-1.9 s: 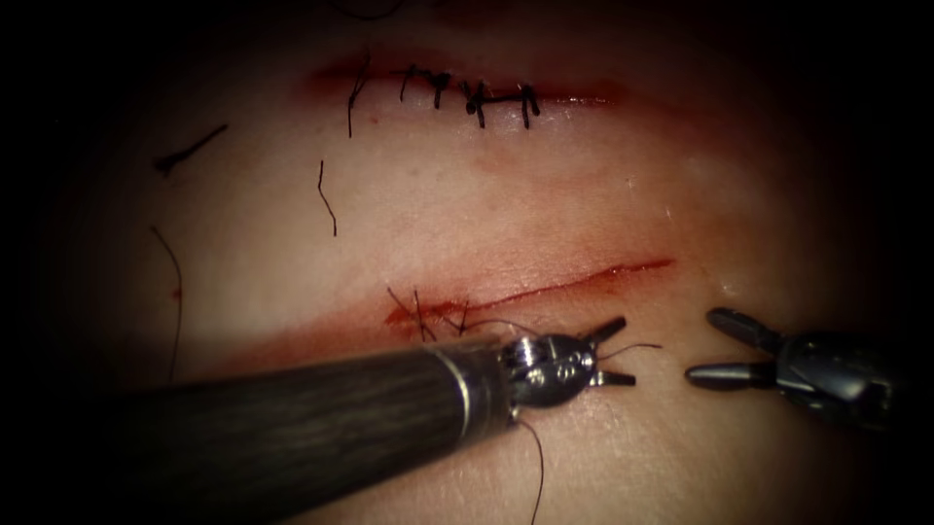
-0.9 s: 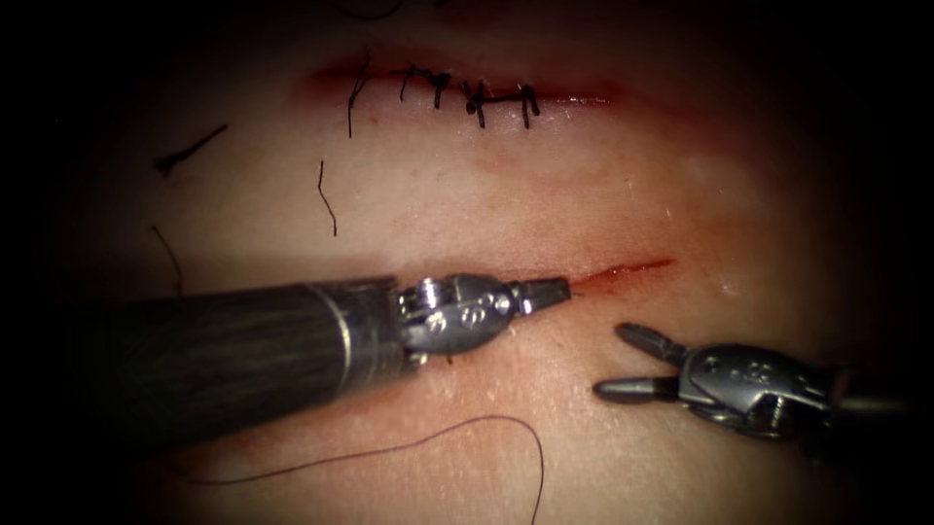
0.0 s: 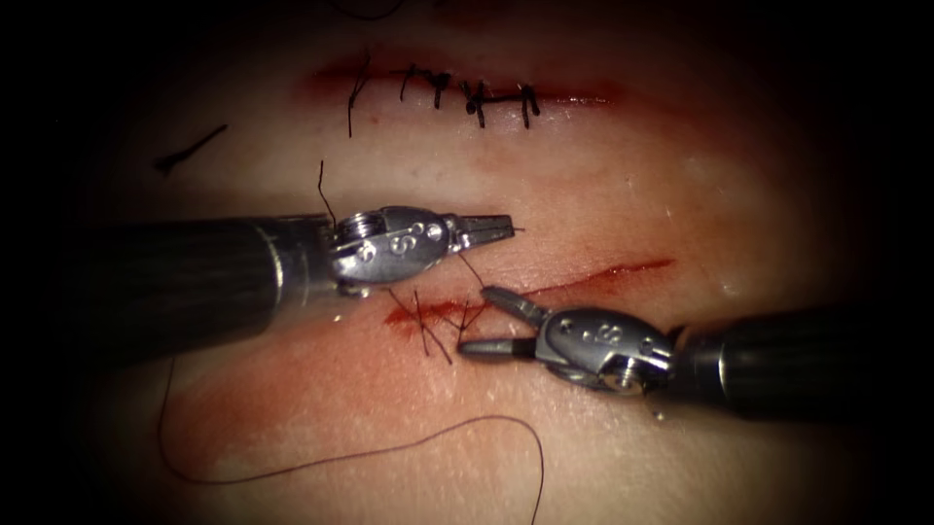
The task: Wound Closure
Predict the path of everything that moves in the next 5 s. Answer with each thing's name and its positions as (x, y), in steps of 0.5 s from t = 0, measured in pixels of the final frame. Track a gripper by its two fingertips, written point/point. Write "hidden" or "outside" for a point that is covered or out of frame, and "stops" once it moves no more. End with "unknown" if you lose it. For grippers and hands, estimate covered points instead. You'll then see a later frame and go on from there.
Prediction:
short black suture piece: (473, 264) (476, 265) (482, 270) (481, 273) (475, 274) (449, 262) (411, 249) (422, 253) (423, 253) (419, 250) (413, 247)
left gripper: (512, 222)/(514, 232) (517, 222)/(519, 235) (527, 228)/(529, 240) (530, 234)/(532, 245) (524, 238)/(525, 250) (479, 222)/(480, 234) (424, 201)/(425, 213) (441, 209)/(444, 223) (445, 211)/(448, 224) (439, 210)/(441, 223) (430, 207)/(433, 220)
right gripper: (483, 292)/(458, 349) (482, 271)/(450, 324) (448, 256)/(410, 304) (422, 267)/(394, 303) (424, 278)/(411, 300) (461, 260)/(433, 314) (516, 269)/(491, 328) (440, 260)/(414, 317) (402, 246)/(373, 300) (428, 250)/(398, 303) (468, 258)/(440, 313)

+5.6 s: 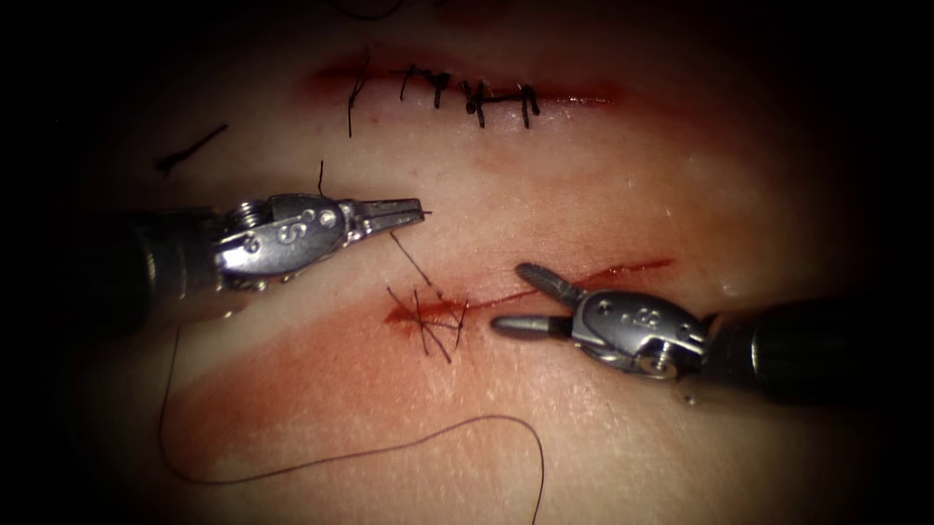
short black suture piece: (406, 244) (335, 208) (265, 172) (243, 156) (248, 158) (236, 175) (235, 180) stops
left gripper: (420, 204)/(423, 217) (347, 171)/(350, 183) (274, 137)/(277, 148) (256, 124)/(259, 134) (260, 126)/(271, 146) (209, 141)/(250, 213) (152, 181)/(184, 262) (123, 232)/(151, 311) (273, 352)/(298, 438) (364, 385)/(378, 435) (455, 418)/(458, 432)
right gripper: (517, 268)/(490, 324) (510, 268)/(484, 324) (503, 268)/(477, 324) (516, 277)/(491, 333) (539, 290)/(515, 347) (551, 296)/(526, 355) (563, 310)/(540, 368) (587, 331)/(565, 390) (619, 357)/(596, 417) (630, 364)/(605, 424) (640, 371)/(614, 430)

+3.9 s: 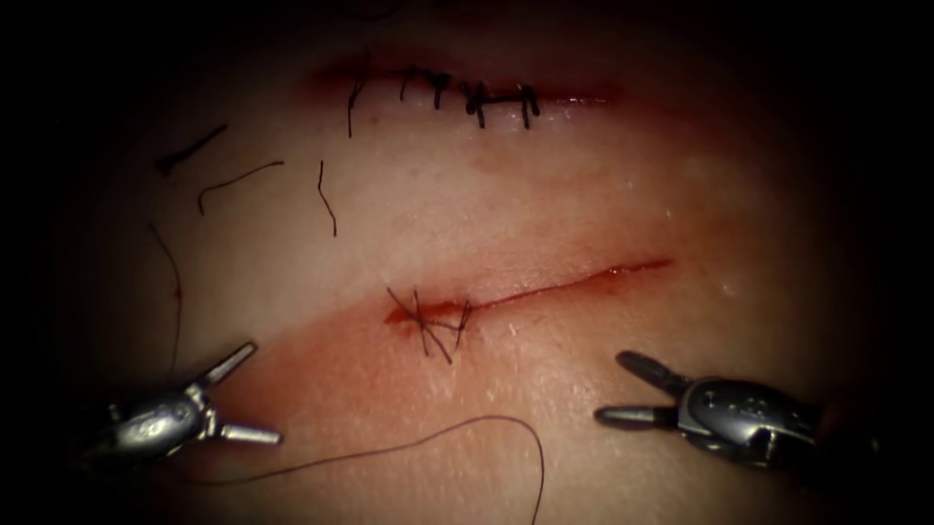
long black suture thread: (324, 417) (323, 419) (322, 421) (340, 373) (372, 293) (388, 222) (381, 181) (426, 193) (470, 220) stops
left gripper: (255, 346)/(282, 439) (346, 378)/(362, 436) (437, 411)/(442, 433) (481, 323)/(483, 331) (494, 154)/(497, 164) (505, 26)/(508, 38) outside (511, 0)/(540, 12) (409, 136)/(440, 202) (359, 279)/(384, 358) (402, 338)/(416, 380)
right gripper: (617, 356)/(594, 416) (628, 363)/(603, 422) (638, 369)/(612, 429) (640, 377)/(613, 437) (637, 386)/(609, 445) (632, 391)/(605, 450) (617, 391)/(590, 449) (608, 394)/(580, 454) (595, 399)/(567, 459) (587, 401)/(560, 462) (587, 405)/(560, 466)

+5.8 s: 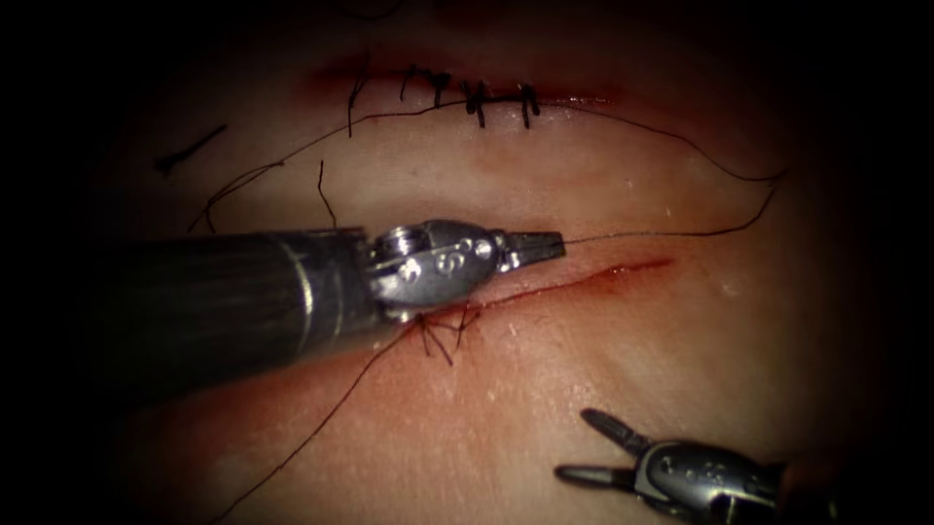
long black suture thread: (485, 226) (515, 199) (535, 180) (491, 194) (460, 215) (460, 222) (460, 217) (460, 202) (475, 194) stops
left gripper: (562, 238)/(565, 251) (671, 89)/(675, 100) (737, 0)/(741, 9) (512, 66)/(559, 172) (503, 105)/(547, 210) (485, 134)/(527, 237) (478, 163)/(515, 264) (439, 206)/(474, 313) (285, 294)/(318, 402) (284, 334)/(314, 431) (330, 356)/(353, 423)
right gripper: (582, 413)/(555, 472) (579, 417)/(551, 476) (576, 423)/(549, 481) (563, 425)/(536, 483) (587, 367)/(555, 430) (600, 265)/(569, 331) (594, 209)/(567, 272) (578, 214)/(571, 233) (639, 182)/(622, 226) (664, 177)/(642, 230) (665, 183)/(641, 238)

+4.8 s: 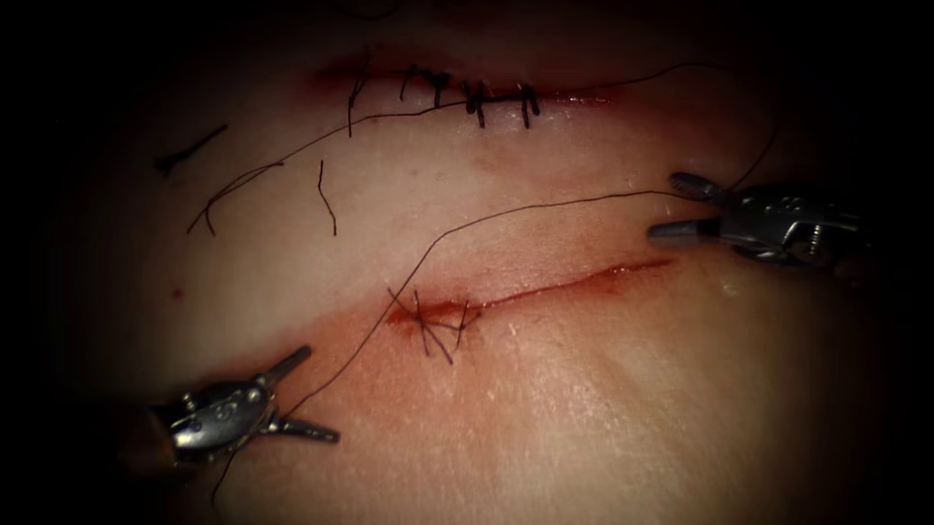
long black suture thread: (480, 195) (481, 198) (493, 203) (530, 202) (562, 192) (548, 149) (542, 139) stops
curved suture needle: hidden hidden hidden hidden (392, 485) (449, 376) (462, 350) stops
left gripper: (309, 350)/(339, 437) (345, 371)/(352, 393) (363, 379)/(365, 389) (513, 271)/(514, 283) (664, 120)/(665, 133) outside outside outside (504, 116)/(526, 153) (442, 405)/(447, 426) (426, 360)/(457, 430)
right gripper: (670, 179)/(648, 233) (662, 188)/(639, 242) (674, 202)/(654, 258) (701, 227)/(680, 283) (718, 265)/(697, 321) (711, 328)/(689, 384) (673, 323)/(648, 381) (628, 301)/(600, 361) (600, 291)/(570, 353) (598, 302)/(569, 363) (587, 311)/(558, 372)

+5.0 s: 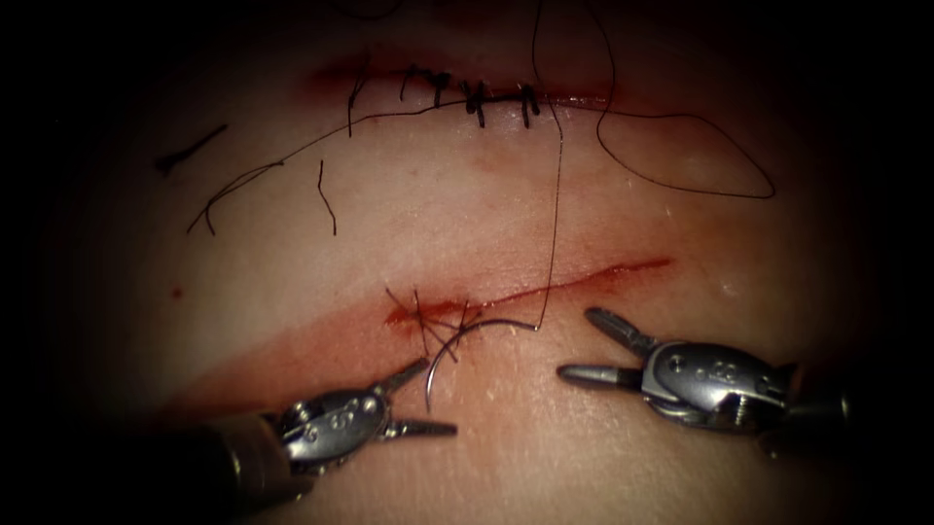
long black suture thread: (540, 137) (536, 136) (553, 144) (565, 152) (563, 150) (562, 140) (560, 135) stops
curved suture needle: (466, 346) (466, 346) (465, 357) (459, 373) (461, 373) (477, 360) (482, 357) (481, 354) (480, 351) (483, 349) (487, 349)
left gripper: (426, 360)/(457, 430) (431, 349)/(459, 404) (446, 352)/(459, 375) (444, 361)/(447, 370) (451, 360)/(454, 371) (482, 346)/(483, 359) (499, 343)/(499, 357) (498, 339)/(498, 354) stops
right gripper: (587, 311)/(558, 372) (580, 318)/(550, 379) (580, 323)/(550, 383) (587, 327)/(559, 388) (621, 335)/(595, 398) (642, 327)/(616, 392) (591, 298)/(561, 364) (539, 293)/(509, 358) (513, 284)/(481, 349) (514, 282)/(491, 330) (506, 295)/(496, 314)

